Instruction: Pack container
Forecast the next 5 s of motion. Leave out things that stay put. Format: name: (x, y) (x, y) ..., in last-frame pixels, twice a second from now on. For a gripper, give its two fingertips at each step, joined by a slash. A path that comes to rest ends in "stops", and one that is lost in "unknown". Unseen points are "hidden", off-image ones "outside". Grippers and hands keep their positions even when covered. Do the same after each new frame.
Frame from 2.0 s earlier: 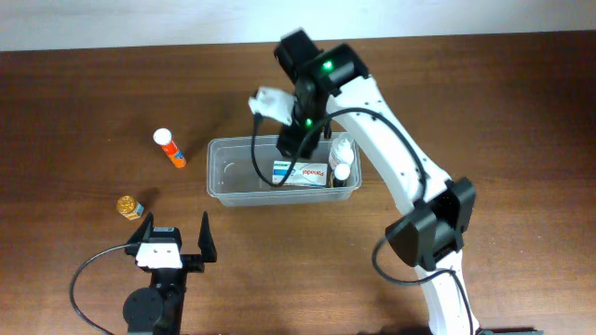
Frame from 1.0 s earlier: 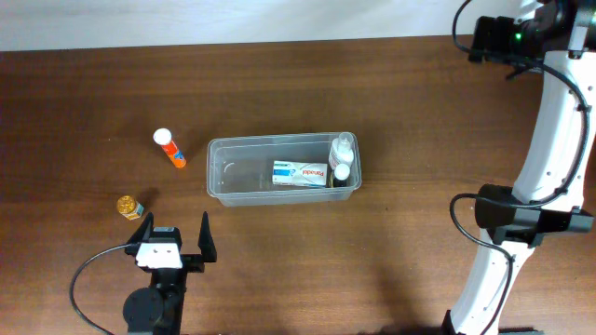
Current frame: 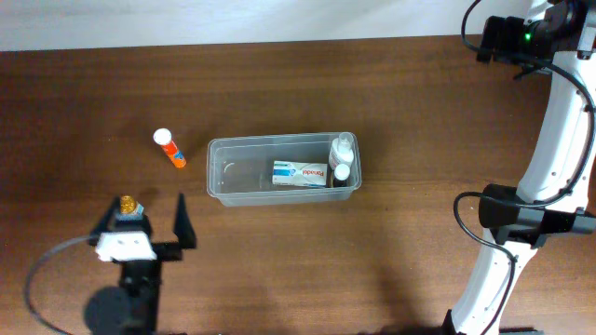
robot's left gripper: (125, 198)/(182, 196) (107, 151)/(160, 144) (125, 154)/(171, 144) (116, 198)/(160, 176) (111, 211)/(149, 184) (116, 214)/(149, 189) (115, 209)/(147, 186) (125, 216)/(150, 197) (132, 214)/(146, 204) (101, 170)/(117, 160) (127, 106)/(147, 103)

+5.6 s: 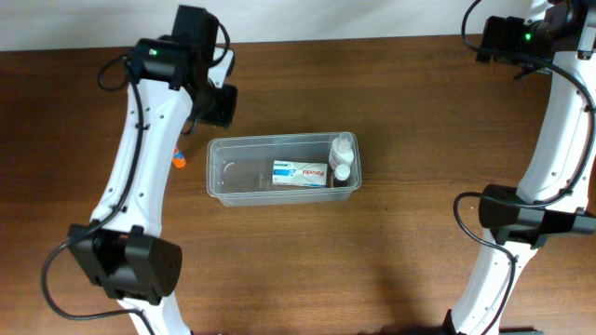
small gold-lidded jar: hidden (224, 148) (235, 164) (237, 167) stops
robot's left gripper: (208, 114)/(228, 118) (221, 147)/(238, 151) (230, 167)/(246, 171) (233, 168)/(249, 171) (229, 167)/(253, 172) (227, 165)/(253, 170) (217, 127)/(248, 133) (154, 132)/(193, 129) (130, 129)/(172, 125) (138, 134)/(177, 131) (143, 136)/(182, 134)

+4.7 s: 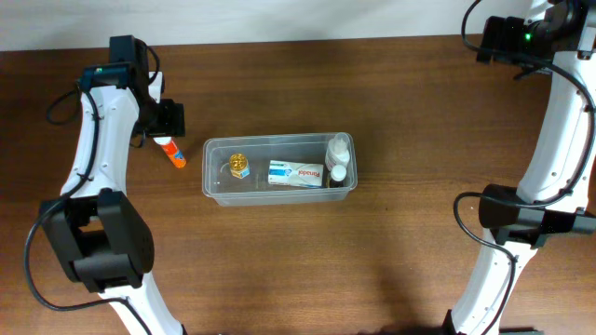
orange tube with white cap: (170, 148) (169, 148) (167, 150) (159, 136) (193, 129) (207, 131) (219, 140) (226, 156) (231, 163) (231, 171) (233, 175)
robot's left gripper: (140, 133)/(180, 131) (152, 142)/(181, 140) (163, 142)/(173, 142) (156, 131)/(167, 131) (187, 115)/(199, 116) (205, 118)/(216, 121) (217, 125)/(228, 128) (225, 145)/(236, 148) (230, 152)/(240, 155) (228, 161)/(239, 164) (230, 169)/(240, 171)

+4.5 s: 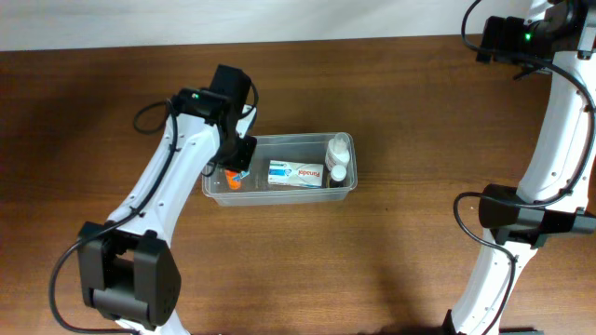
robot's left gripper: (228, 161)/(239, 164) (230, 169)/(240, 171) (226, 167)/(242, 172) (225, 166)/(244, 171) (224, 159)/(247, 165) (219, 146)/(247, 153) (180, 127)/(232, 136) (135, 146)/(198, 152) (132, 157)/(196, 164) (132, 157)/(196, 163) (123, 141)/(189, 146)

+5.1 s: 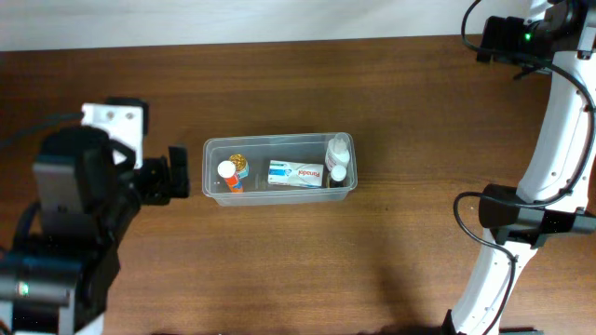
robot's left gripper: (117, 143)/(183, 146) (105, 159)/(171, 157) (128, 183)/(188, 185) (152, 200)/(206, 206) (161, 209)/(211, 213) stops
robot's right gripper: (480, 49)/(532, 60) (480, 49)/(532, 60) (480, 49)/(532, 60) (480, 49)/(532, 60) (480, 49)/(532, 60) (480, 49)/(532, 60) (480, 49)/(532, 60) (478, 49)/(530, 59) (433, 41)/(491, 42) (436, 46)/(508, 37) (474, 29)/(561, 12)

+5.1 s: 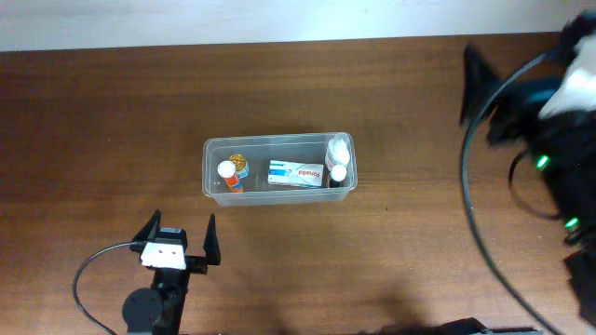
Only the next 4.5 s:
robot's right gripper: (463, 52)/(545, 36) (441, 145)/(508, 132) (423, 187)/(480, 176) (419, 198)/(472, 188) (406, 204)/(455, 193) (401, 211)/(448, 198) stops

